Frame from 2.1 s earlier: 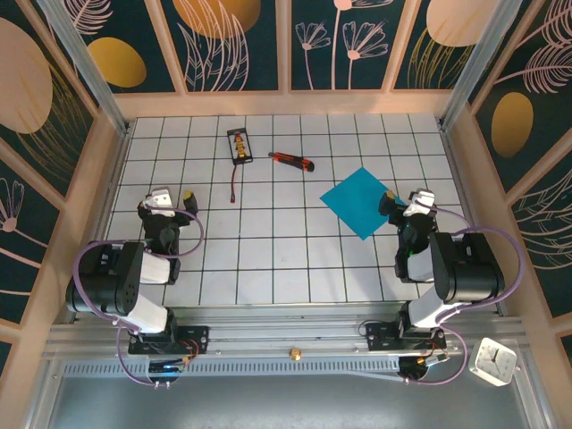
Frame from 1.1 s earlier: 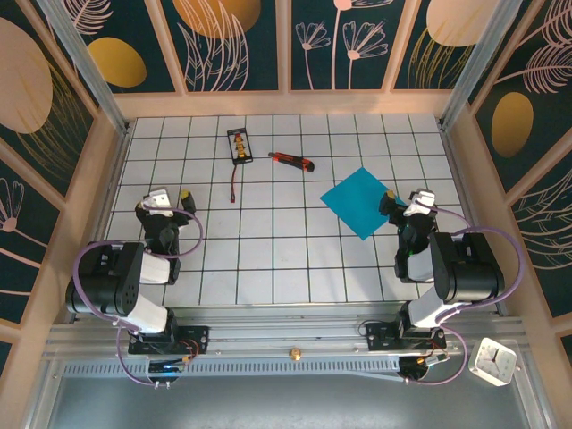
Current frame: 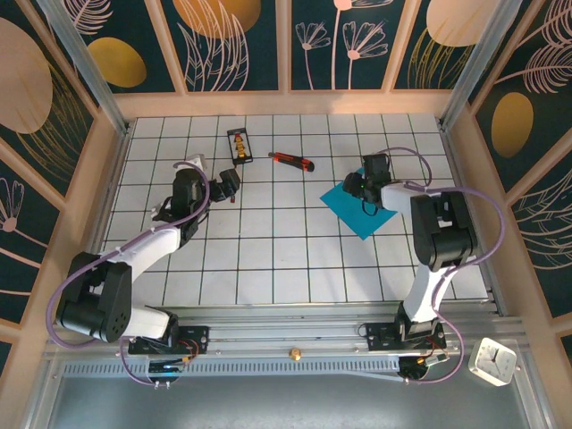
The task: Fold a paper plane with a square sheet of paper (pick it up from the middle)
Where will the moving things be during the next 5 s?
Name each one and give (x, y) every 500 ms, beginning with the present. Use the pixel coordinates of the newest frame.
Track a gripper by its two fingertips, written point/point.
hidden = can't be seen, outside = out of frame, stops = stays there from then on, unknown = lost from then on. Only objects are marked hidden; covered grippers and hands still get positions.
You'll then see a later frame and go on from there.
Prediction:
blue square paper sheet: (362, 203) (324, 216) (260, 234) (260, 234) (260, 234) (262, 234) (267, 235) (311, 213) (298, 239) stops
robot's left gripper: (205, 181)/(232, 173) (199, 185)/(226, 174) (241, 214)/(270, 210) (248, 228)/(278, 229) (247, 229)/(276, 233) (248, 230)/(276, 233) (259, 232)/(275, 232) (306, 211)/(310, 210) (293, 238)/(298, 235) (287, 240)/(292, 238) (287, 240)/(292, 238)
robot's right gripper: (349, 184)/(361, 190) (310, 204)/(321, 209) (314, 174)/(329, 184) (341, 179)/(360, 189) (342, 187)/(360, 197) (342, 186)/(360, 196) (342, 188)/(360, 198) (353, 181)/(369, 190) (314, 210)/(323, 213) (308, 218)/(315, 220) (303, 223)/(308, 224)

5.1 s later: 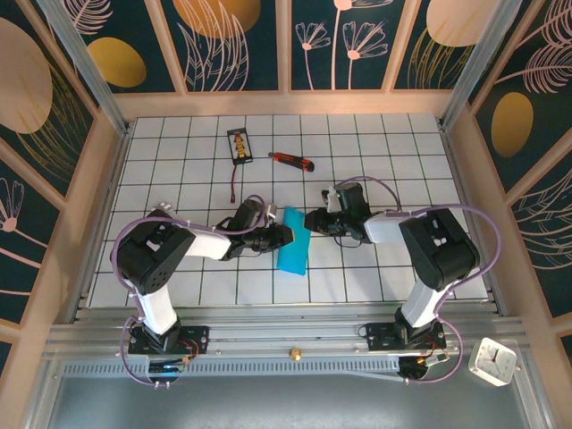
robot's left gripper: (287, 240)/(292, 237) (280, 237)/(293, 233) (275, 235)/(291, 233) (274, 236)/(283, 234) (274, 235)/(282, 234) (274, 235)/(283, 233) (274, 235)/(283, 233) (274, 236)/(283, 233) (274, 236)/(283, 234) (273, 235)/(288, 232) (273, 227)/(278, 226)
robot's right gripper: (303, 224)/(308, 225) (305, 227)/(309, 228) (305, 226)/(308, 227) (303, 222)/(309, 224) (305, 219)/(311, 221) (313, 214)/(319, 216) (312, 215)/(315, 216) (296, 227)/(297, 227) (294, 234)/(294, 234) stops

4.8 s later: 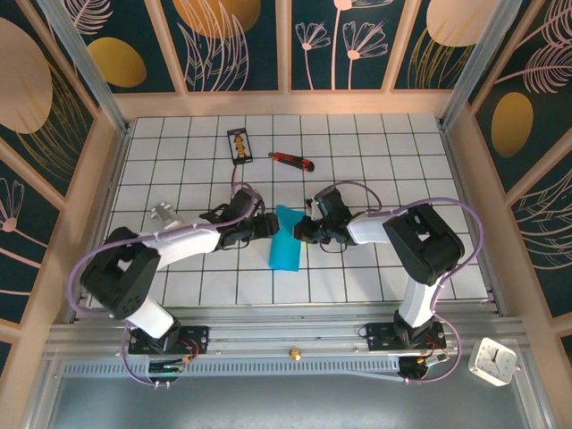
robot's left gripper: (260, 228)/(275, 225) (282, 232)/(283, 232) (274, 230)/(276, 230) (275, 220)/(275, 220) (281, 206)/(282, 206) (277, 210)/(277, 210) (275, 220)/(276, 220) (270, 228)/(270, 228) (273, 246)/(273, 246) (271, 249)/(271, 249) (267, 260)/(267, 259)

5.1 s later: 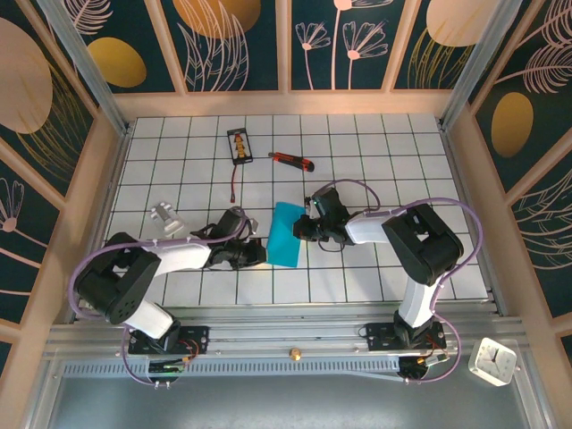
robot's left gripper: (265, 258)/(265, 258) (274, 244)/(275, 244) (269, 247)/(269, 247) (269, 246)/(269, 246) (269, 247)/(270, 247) (270, 246)/(270, 246) (269, 243)/(270, 243) (270, 241)/(270, 241) (271, 241)/(271, 241) (271, 240)/(271, 240) (270, 248)/(270, 248)
robot's right gripper: (296, 233)/(296, 233) (297, 232)/(297, 233) (297, 232)/(297, 232) (299, 231)/(299, 232) (275, 227)/(275, 227) (274, 229)/(274, 229) (274, 224)/(274, 224) (276, 218)/(276, 218) (281, 206)/(281, 206) (288, 204)/(289, 204) (274, 216)/(275, 216)

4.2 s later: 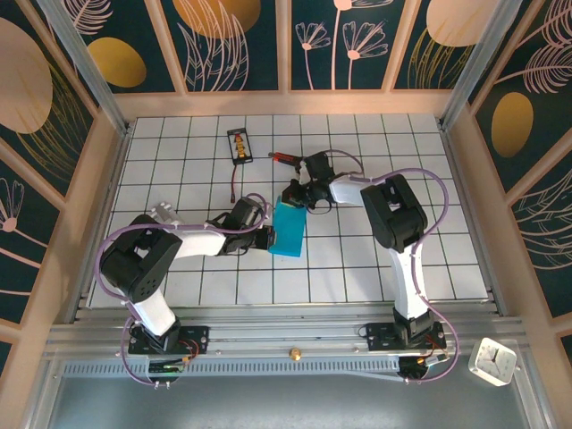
robot's right gripper: (283, 201)/(283, 202) (281, 210)/(281, 210) (274, 218)/(275, 218) (278, 216)/(278, 216) (280, 208)/(281, 208) (281, 205)/(282, 205) (298, 185)/(299, 185) (282, 208)/(282, 208) (277, 216)/(277, 216) stops

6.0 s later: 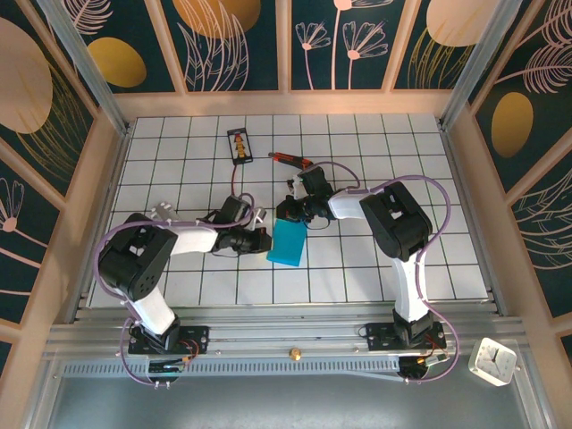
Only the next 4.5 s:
robot's left gripper: (271, 248)/(271, 248) (271, 257)/(271, 257) (269, 266)/(269, 266) (271, 247)/(276, 246) (283, 246)/(284, 246) (293, 262)/(294, 262) (298, 252)/(301, 251) (283, 250)/(284, 250) stops
robot's right gripper: (277, 216)/(278, 216) (277, 217)/(277, 217) (277, 216)/(278, 216) (281, 220)/(281, 220) (314, 223)/(315, 223) (317, 235)/(320, 235) (317, 249)/(321, 250) (302, 258)/(308, 260) stops

